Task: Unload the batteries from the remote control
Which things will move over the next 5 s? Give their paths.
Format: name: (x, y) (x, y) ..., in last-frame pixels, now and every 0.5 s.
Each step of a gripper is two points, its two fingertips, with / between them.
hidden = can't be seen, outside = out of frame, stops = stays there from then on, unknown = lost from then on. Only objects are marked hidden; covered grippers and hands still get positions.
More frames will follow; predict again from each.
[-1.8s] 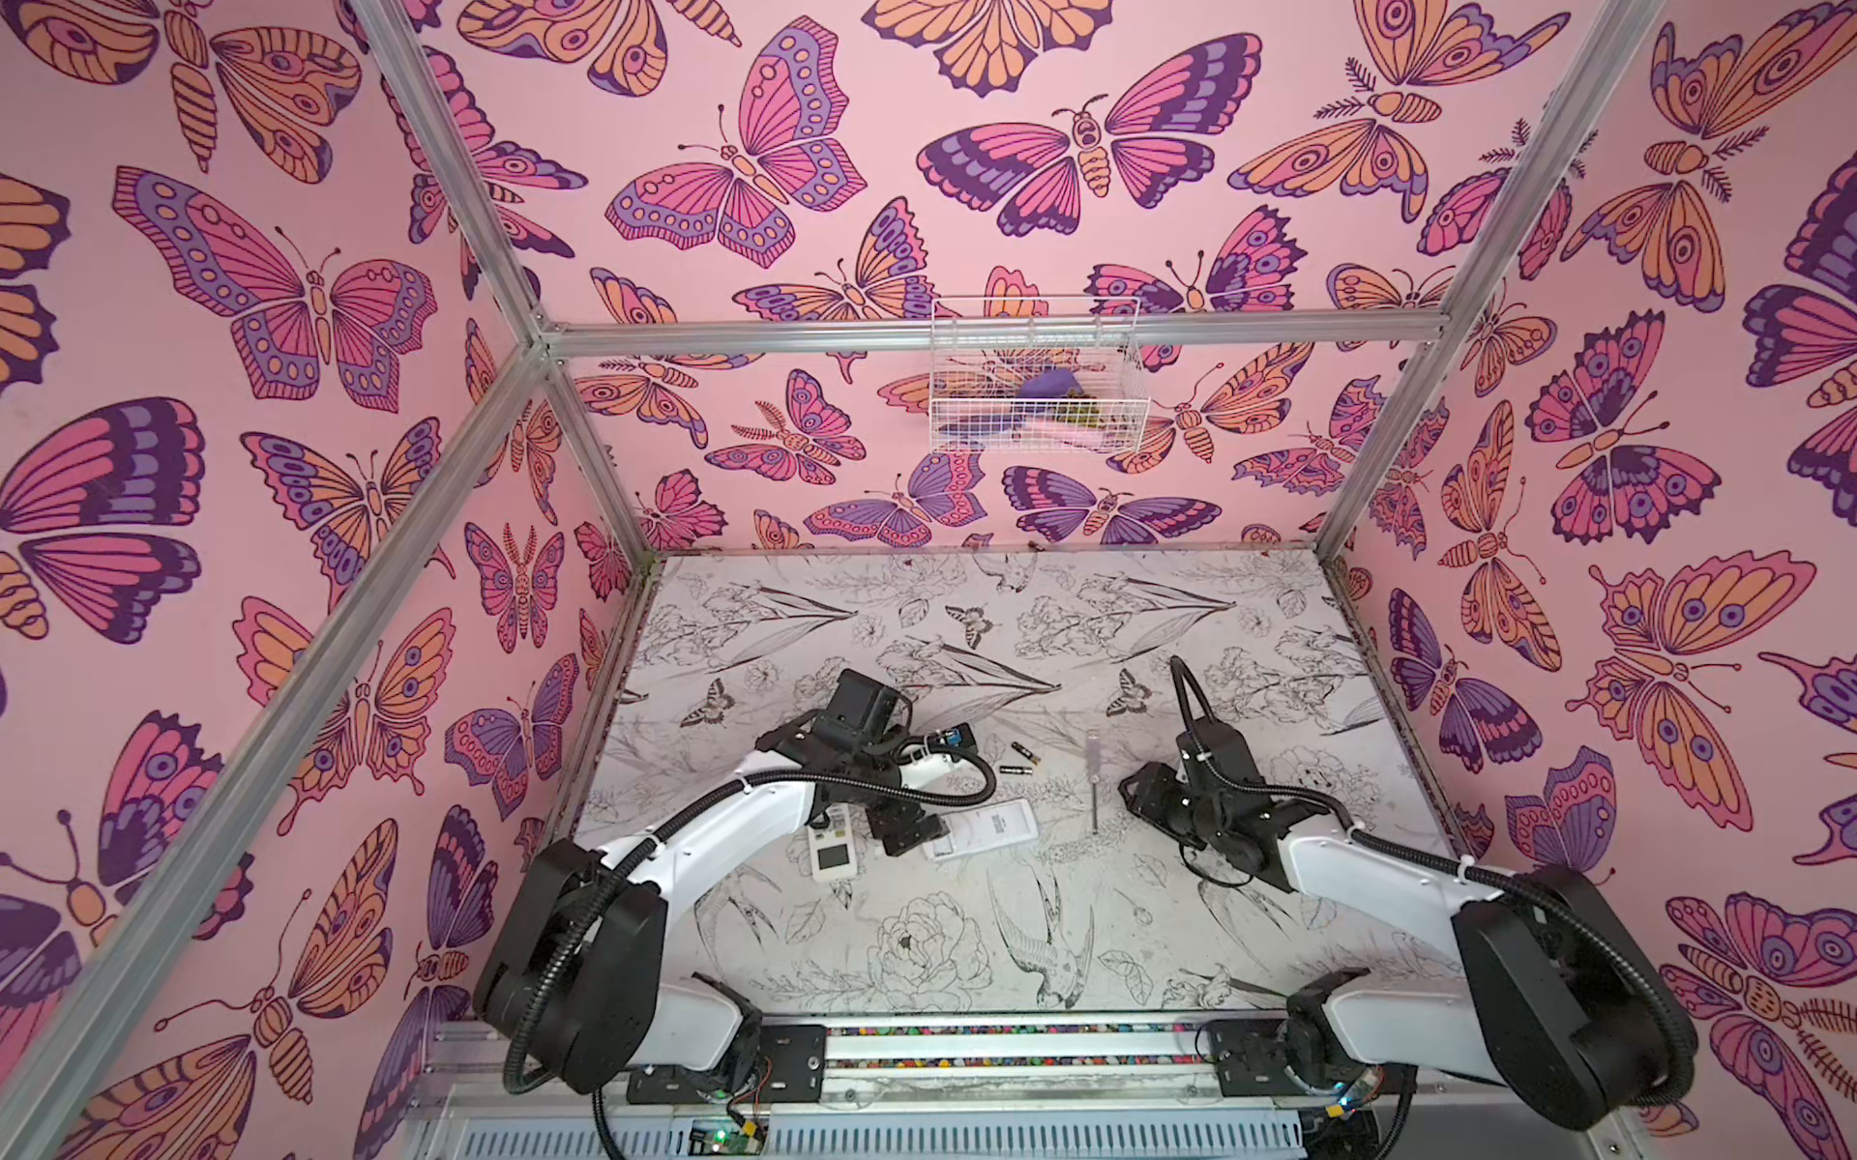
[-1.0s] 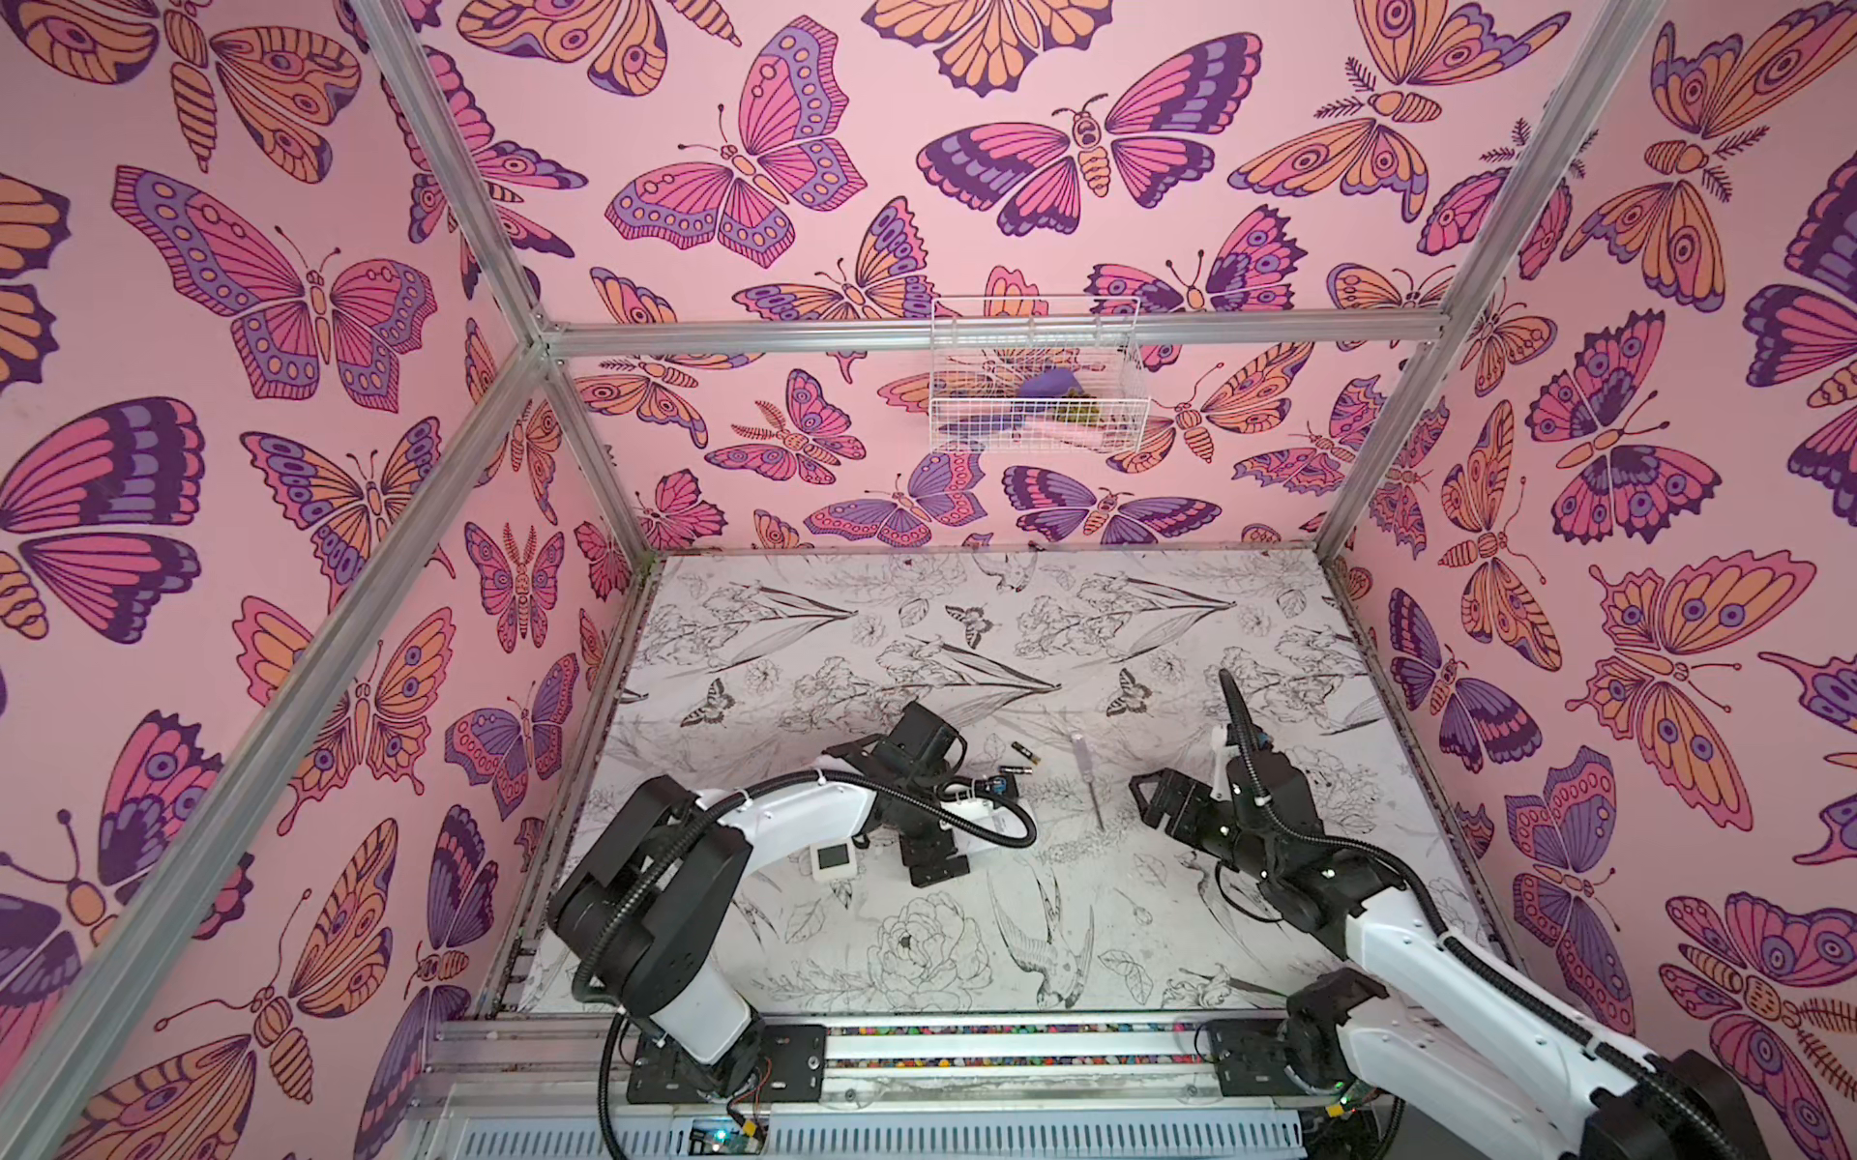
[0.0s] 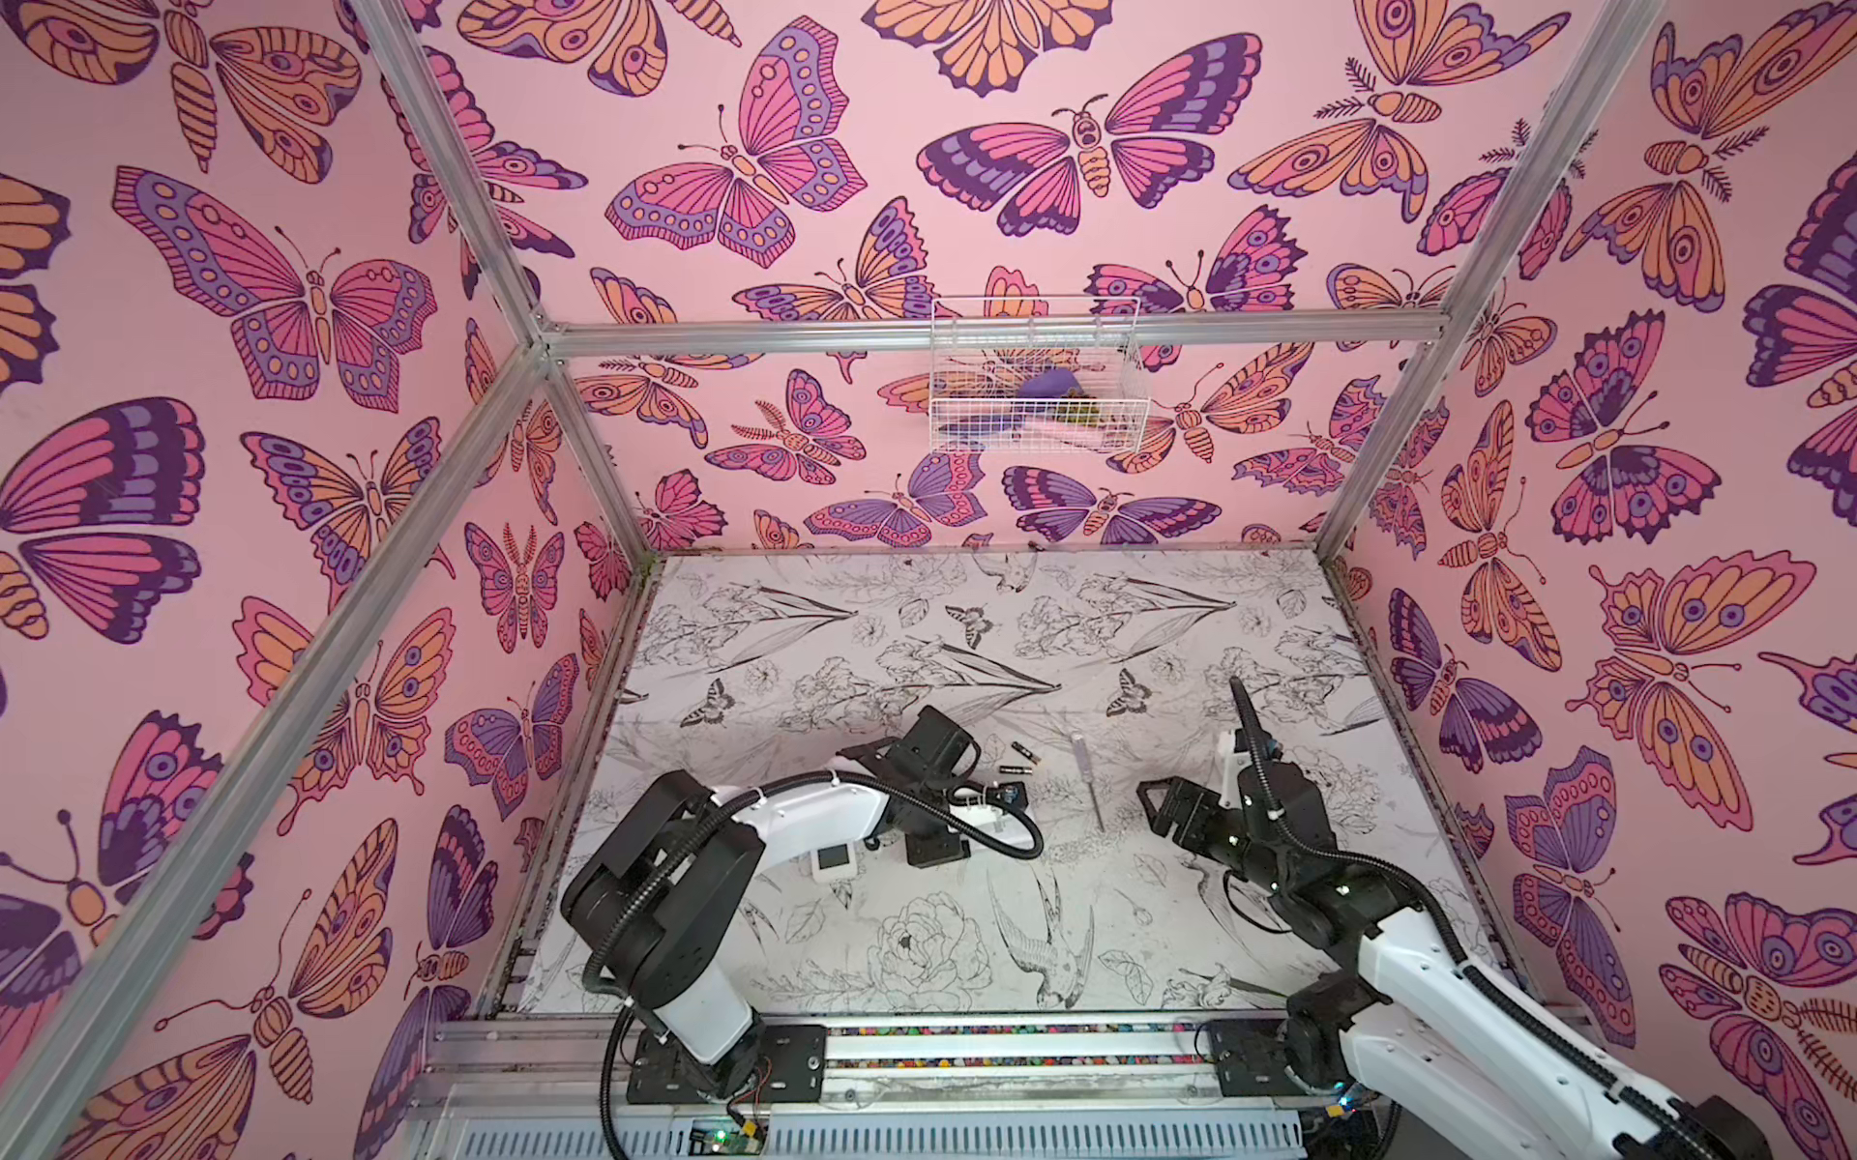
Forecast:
plain white remote control: (978, 824) (921, 739) (885, 711) (871, 709) stops
robot's left gripper: (956, 812)/(961, 852) (893, 726)/(913, 759) (852, 698)/(877, 725) (843, 708)/(870, 737) (835, 691)/(876, 731) (794, 680)/(855, 719) (712, 668)/(787, 678) (699, 674)/(774, 675) stops
robot's right gripper: (1140, 788)/(1187, 808) (1141, 792)/(1186, 813) (1133, 801)/(1177, 821) (1127, 803)/(1171, 822) (1097, 819)/(1145, 830) (982, 823)/(1036, 808) (860, 858)/(914, 816) (819, 864)/(874, 817) (804, 868)/(857, 822) (822, 867)/(860, 834) (843, 869)/(875, 840)

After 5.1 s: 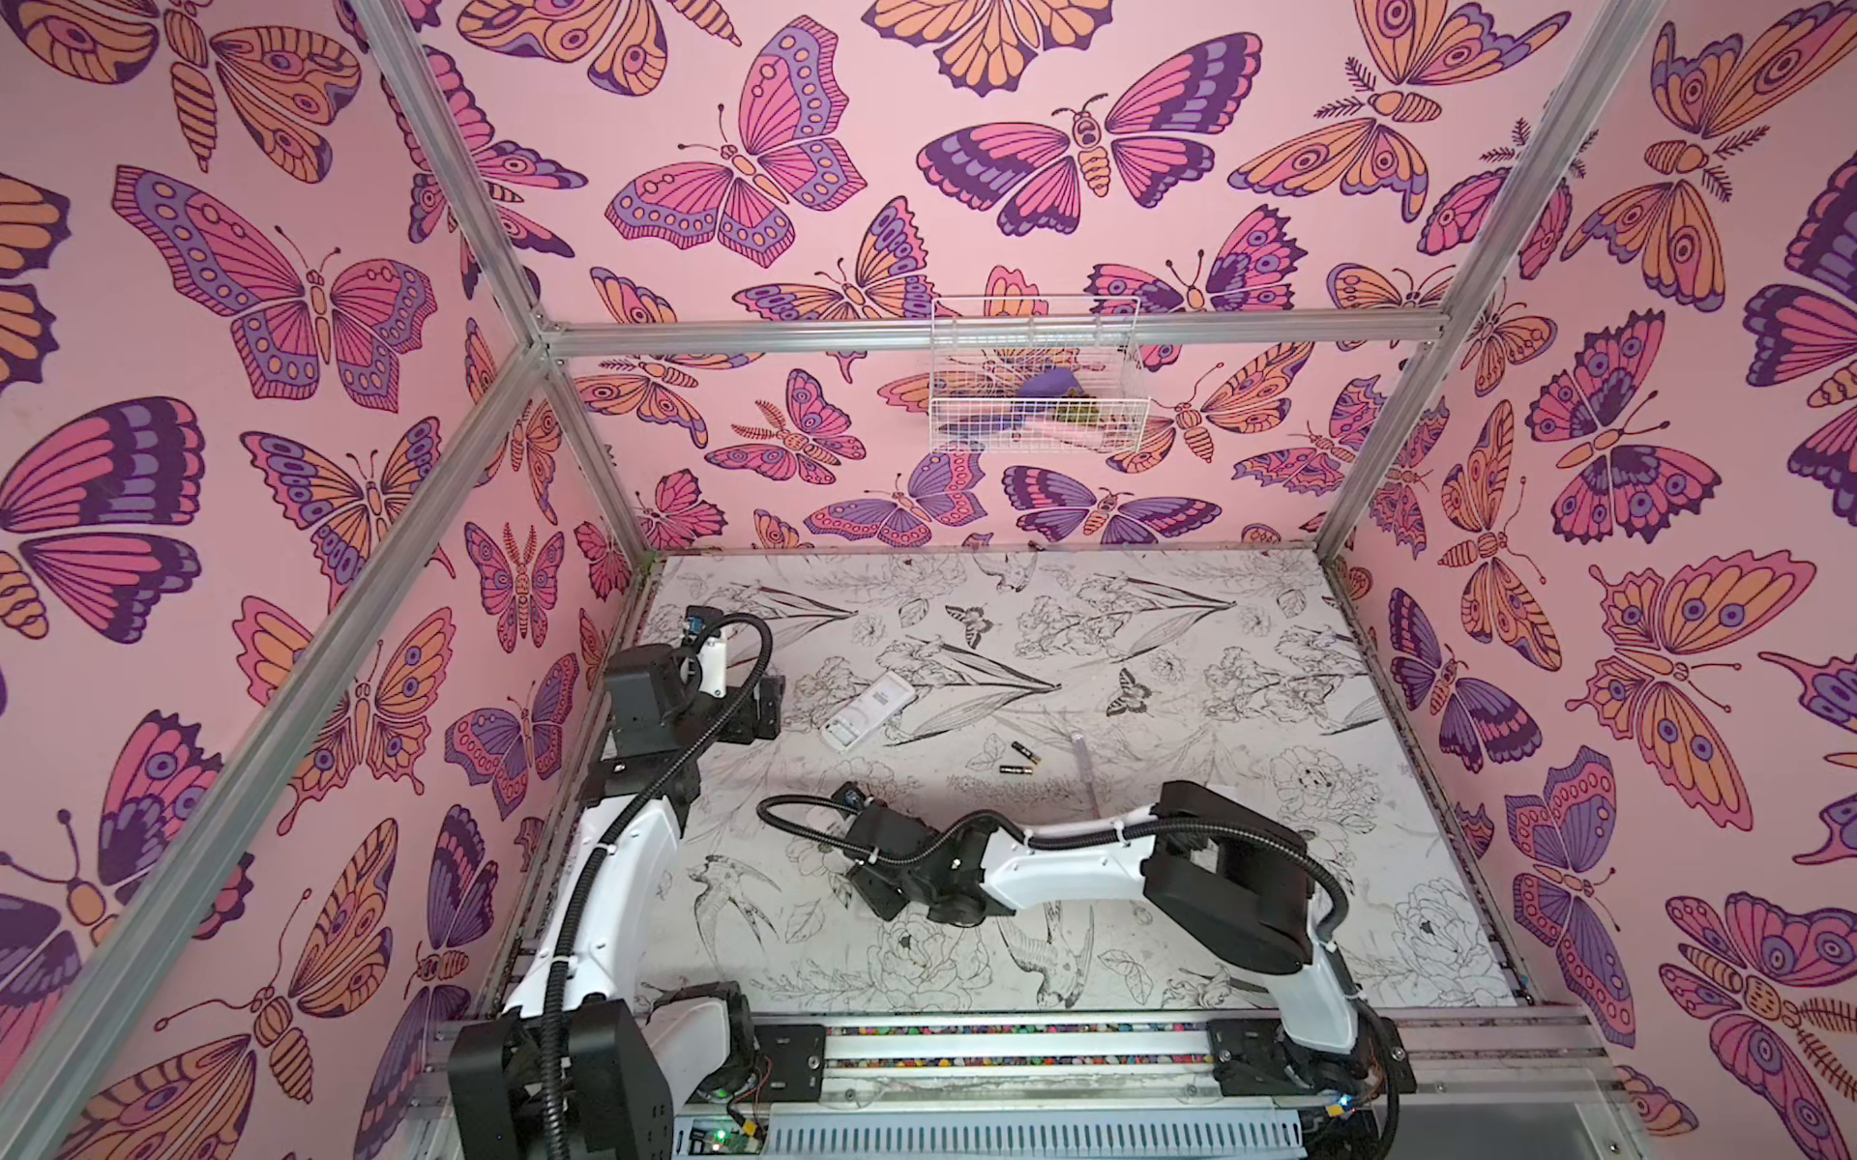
white remote with display and yellow batteries: (865, 835) (928, 803) (980, 746) (987, 749) (975, 754) (958, 756) (957, 760) (967, 764) (972, 776) stops
robot's left gripper: (708, 675)/(781, 681) (770, 652)/(823, 683) (857, 645)/(871, 711) (923, 663)/(904, 735) (942, 698)/(923, 752) (949, 717)/(936, 751) (948, 731)/(941, 750) (946, 746)/(940, 760) (940, 770)/(942, 778) (944, 786)/(948, 789) (958, 782)/(961, 784)
robot's right gripper: (855, 875)/(885, 845) (935, 845)/(963, 815) (999, 782)/(1017, 759) (1016, 790)/(1019, 771) (1009, 791)/(1010, 774) (999, 791)/(999, 775) (997, 789)/(995, 775) (1017, 792)/(1018, 768) (1039, 785)/(1057, 753) (1027, 775)/(1045, 762) (1008, 788)/(1017, 784)

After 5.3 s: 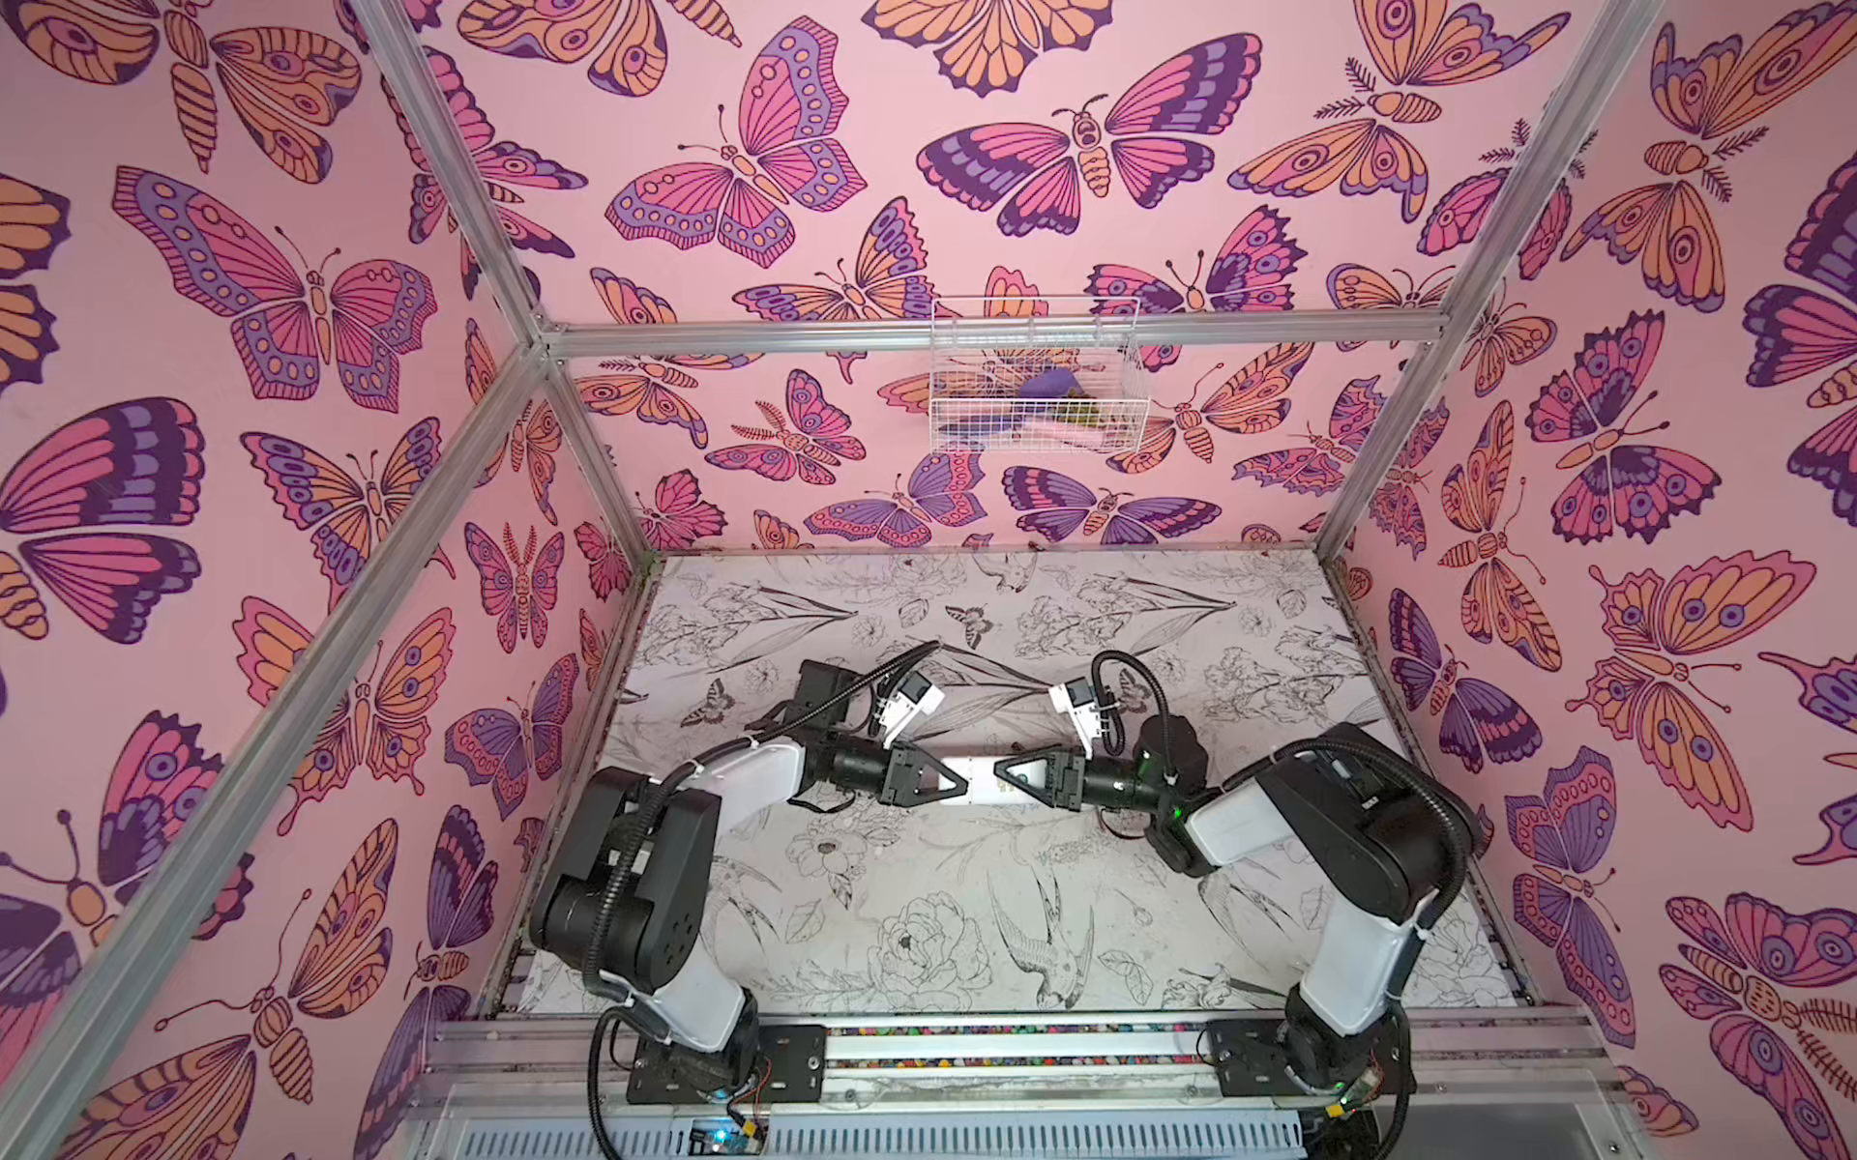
white remote with display and yellow batteries: (989, 780) (989, 780) (989, 780) (980, 770) (969, 757) (963, 760) (963, 760) (957, 728) (943, 739) (931, 745) (934, 754)
small white battery cover: (952, 780) (950, 779) (949, 777) (941, 767) (931, 754) (928, 757) (926, 760) (920, 728) (908, 745) (894, 754) (894, 760)
robot's left gripper: (964, 786)/(967, 789) (961, 786)/(964, 788) (947, 771)/(961, 781) (902, 747)/(929, 757) (920, 763)/(939, 765) (920, 763)/(936, 764) (894, 760)/(930, 763) (837, 722)/(881, 725) (822, 719)/(870, 726) (843, 731)/(892, 744) (841, 739)/(891, 751)
robot's right gripper: (995, 773)/(998, 769) (996, 774)/(996, 772) (993, 774)/(994, 772) (983, 749)/(985, 747) (971, 751)/(973, 749) (965, 753)/(967, 752) (961, 754)/(965, 752) (950, 722)/(958, 717) (925, 745)/(933, 736) (912, 751)/(920, 741) (913, 762)/(920, 752)

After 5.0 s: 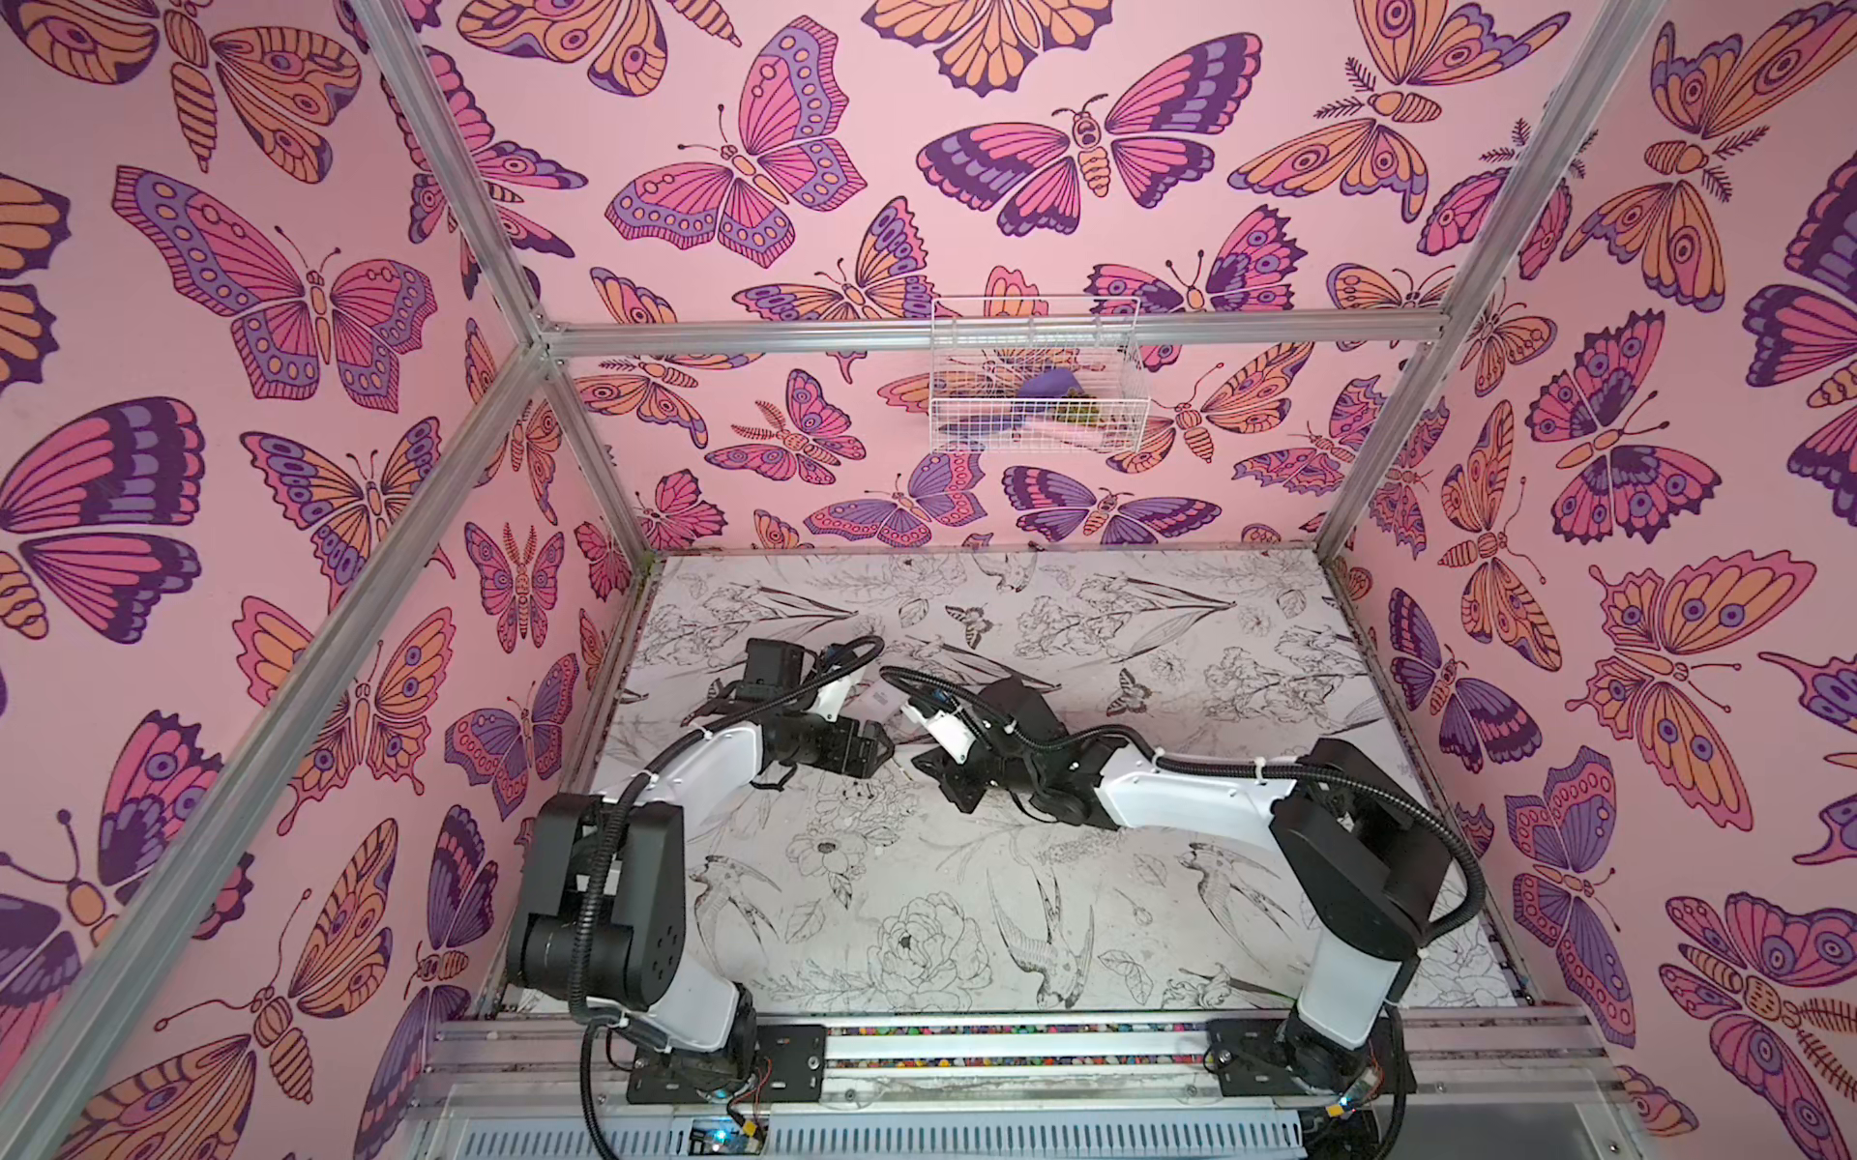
white remote with display and yellow batteries: (934, 754) (937, 751) (985, 733) (1007, 787) (1014, 820) (1013, 830) (1011, 839) stops
robot's right gripper: (913, 762)/(920, 752) (916, 759)/(924, 749) (962, 729)/(971, 722) (997, 779)/(1002, 776) (1009, 813)/(1014, 812) (1010, 820)/(1016, 821) (1013, 832)/(1033, 836) (1031, 832)/(1061, 838) (1055, 867)/(1059, 867) (1045, 895)/(1045, 895) (1043, 862)/(1044, 862)

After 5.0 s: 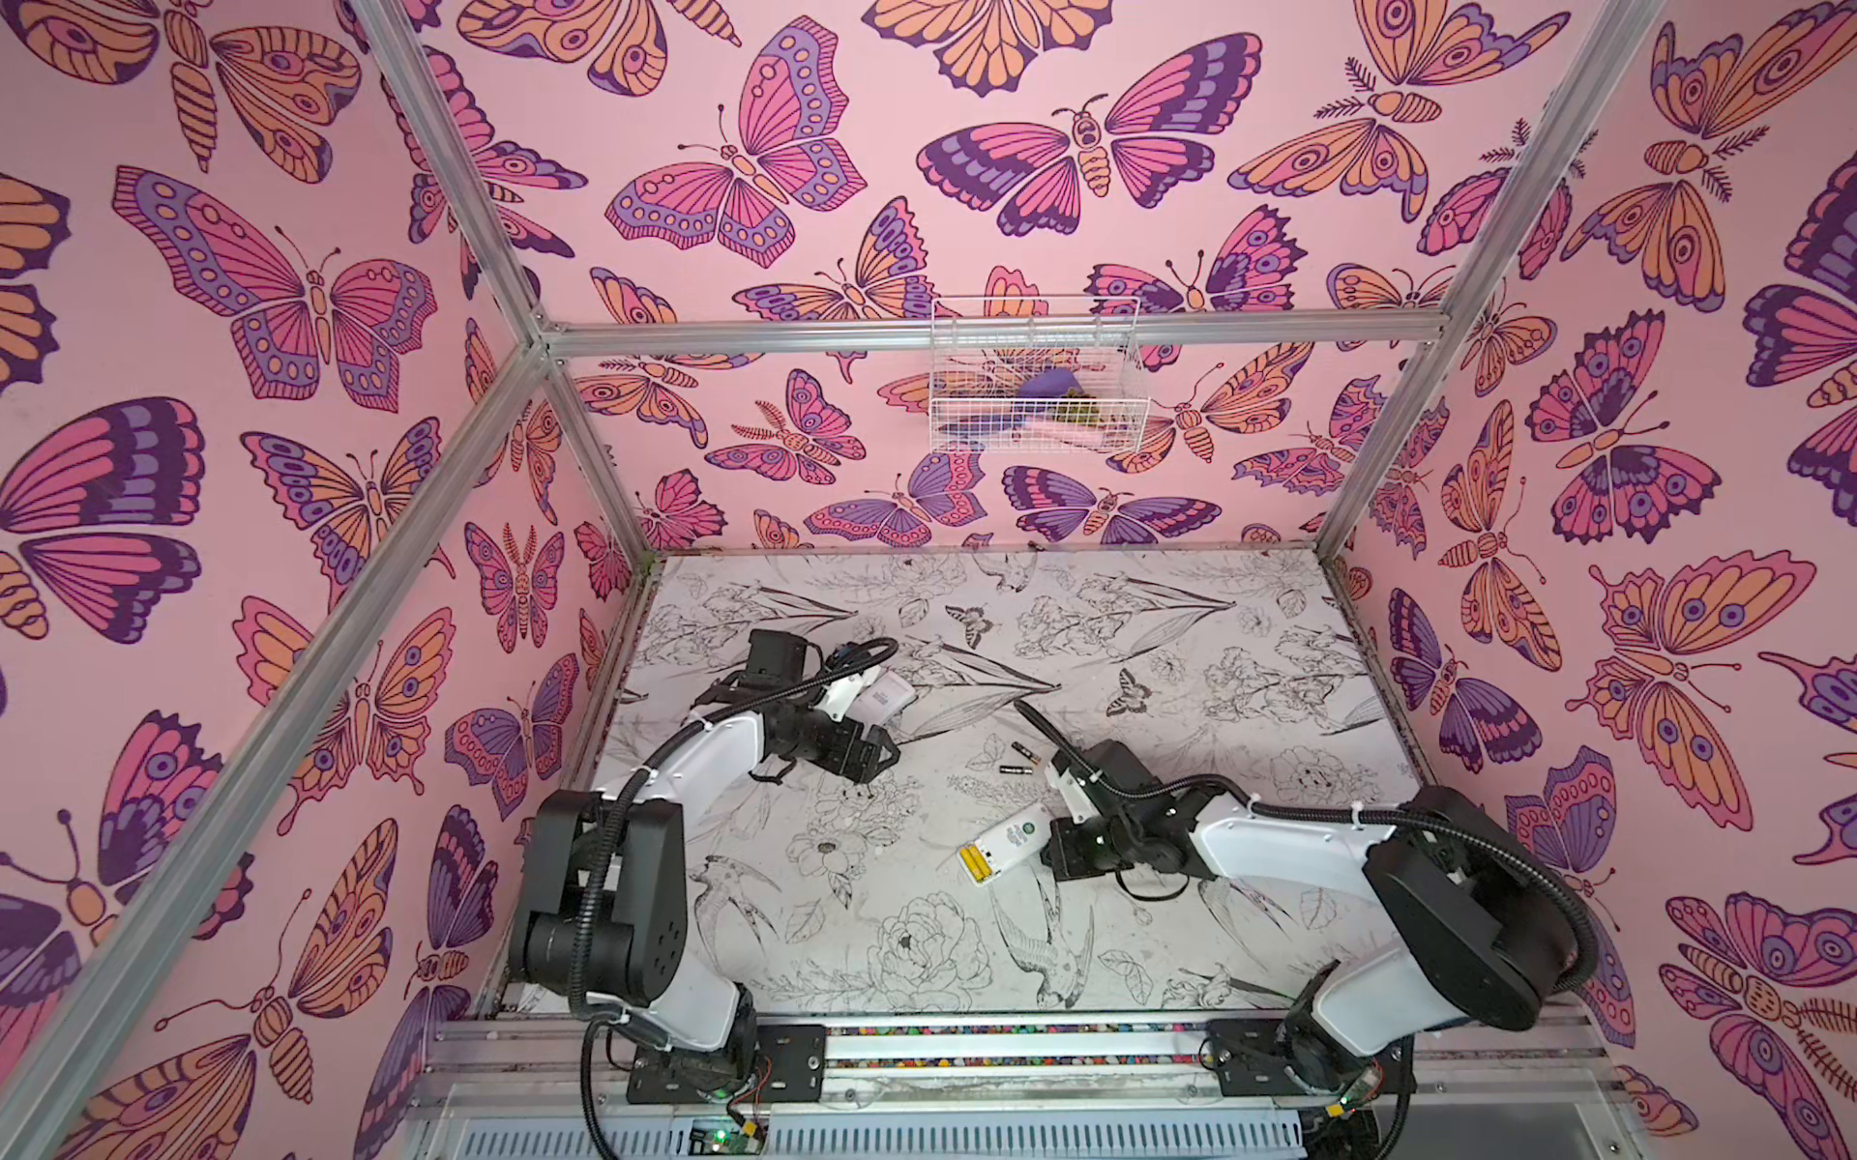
clear-handled screwdriver: (1088, 780) (1088, 780) (1088, 780) (1088, 780) (1088, 780) (1088, 780) (1088, 780) (1089, 780) (1091, 780) (1099, 757) (1135, 691)
robot's left gripper: (850, 736)/(897, 757) (849, 737)/(896, 759) (849, 737)/(896, 759) (868, 736)/(911, 760) (970, 747)/(994, 766) (994, 769)/(995, 770) (979, 798)/(980, 798) (969, 806)/(970, 807) (964, 813)/(965, 814) (966, 698)/(986, 714) (1011, 605)/(1040, 619)
robot's right gripper: (1042, 858)/(1044, 858) (1011, 821)/(1012, 821) (984, 813)/(985, 813) (1009, 767)/(1012, 766) (1080, 740)/(1103, 738) (1078, 745)/(1102, 745) (1071, 742)/(1094, 742) (1070, 747)/(1092, 747) (1074, 748)/(1091, 748) (1085, 733)/(1095, 733) (1136, 640)/(1143, 646)

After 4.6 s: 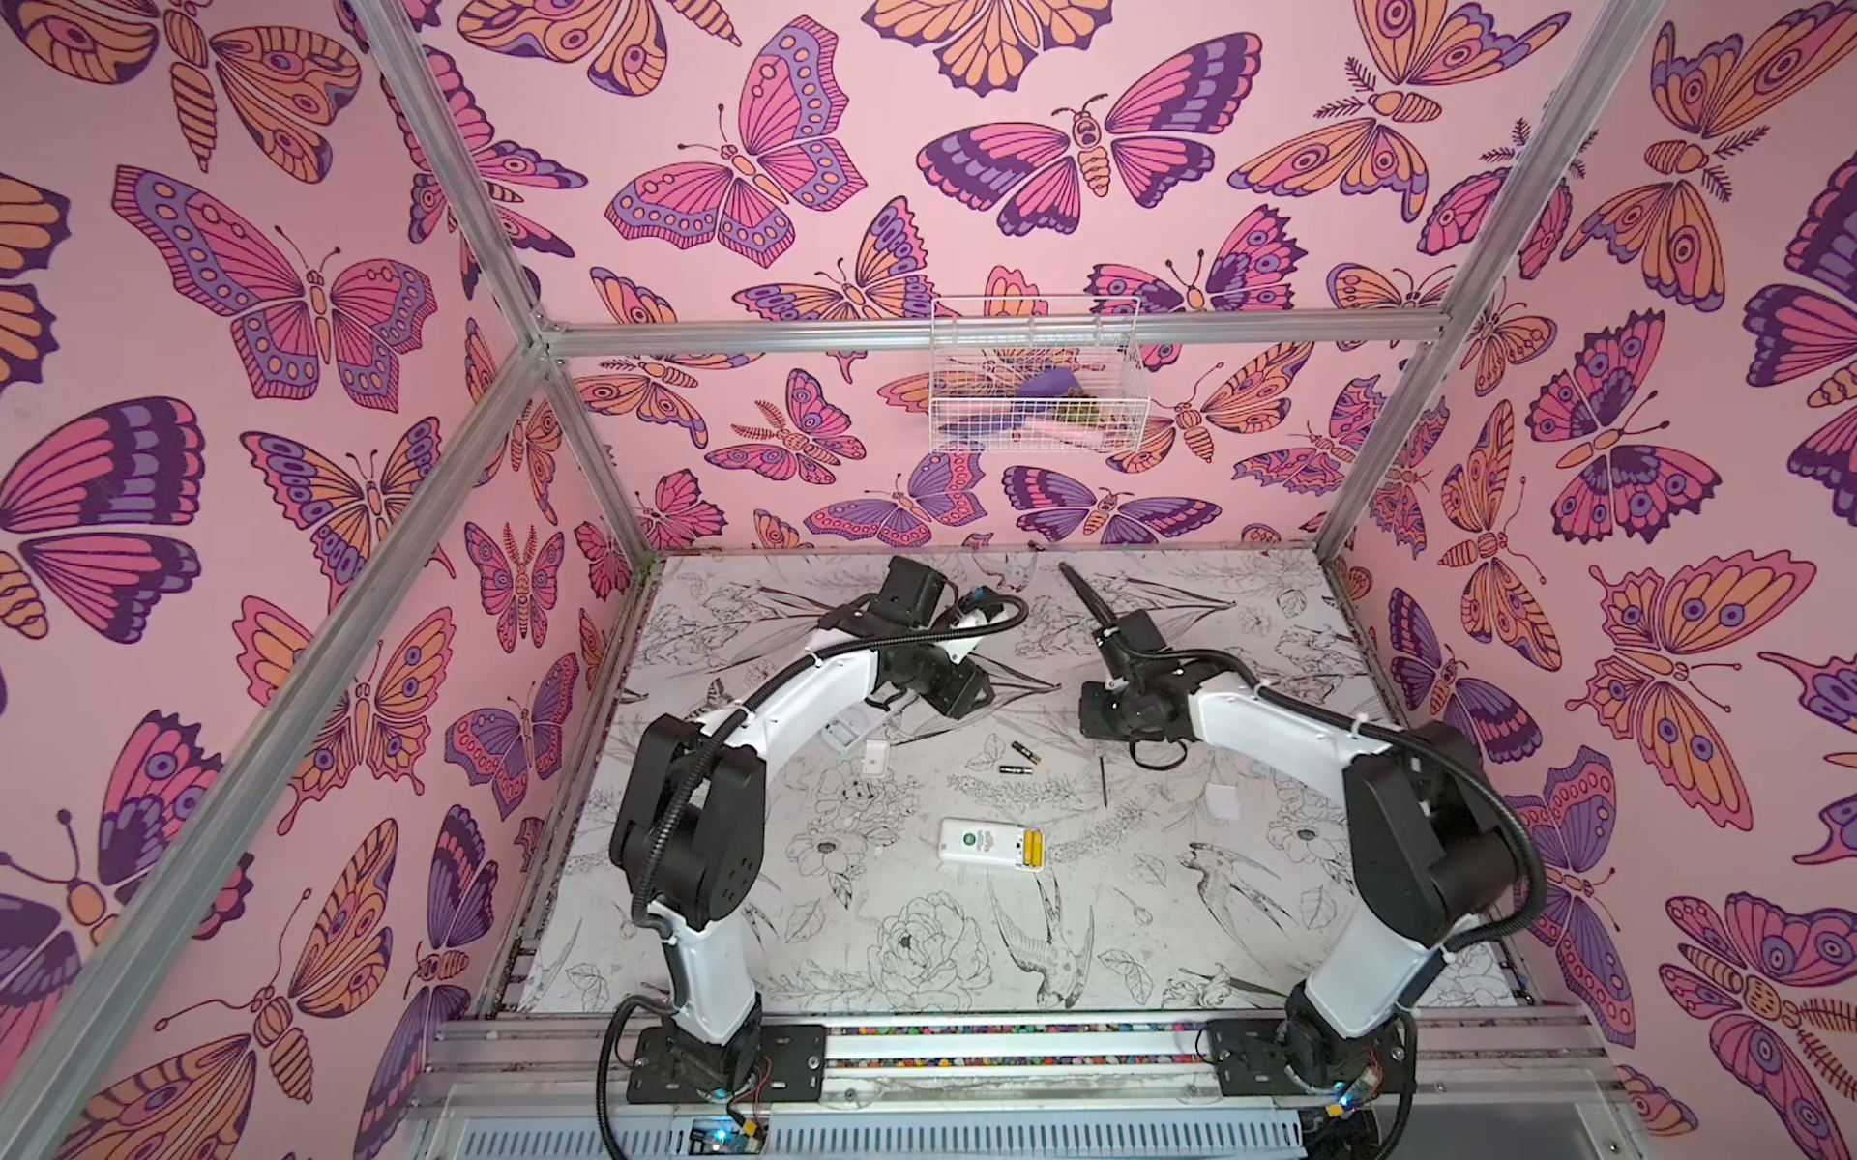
clear-handled screwdriver: (1100, 754) (1140, 681) (1135, 640) (1121, 618) (1114, 616) (1104, 626) (1053, 667) (1021, 696) (1030, 719) stops
robot's left gripper: (971, 680)/(993, 698) (1016, 608)/(1046, 619) (1039, 646)/(1063, 639) (1079, 646)/(1098, 637) (1092, 651)/(1098, 648) (1091, 657)/(1092, 656) (1026, 687)/(1027, 688) (987, 715)/(988, 717) (987, 732)/(987, 734) stops
robot's right gripper: (1091, 717)/(1100, 718) (1137, 637)/(1143, 643) (1142, 605)/(1143, 611) (1141, 584)/(1141, 589) (1143, 580)/(1142, 584) (1144, 581)/(1143, 594) (1175, 617)/(1196, 648) (1126, 672)/(1165, 685) (1079, 715)/(1094, 709) (1053, 728)/(1057, 723) (1030, 733)/(1031, 729)

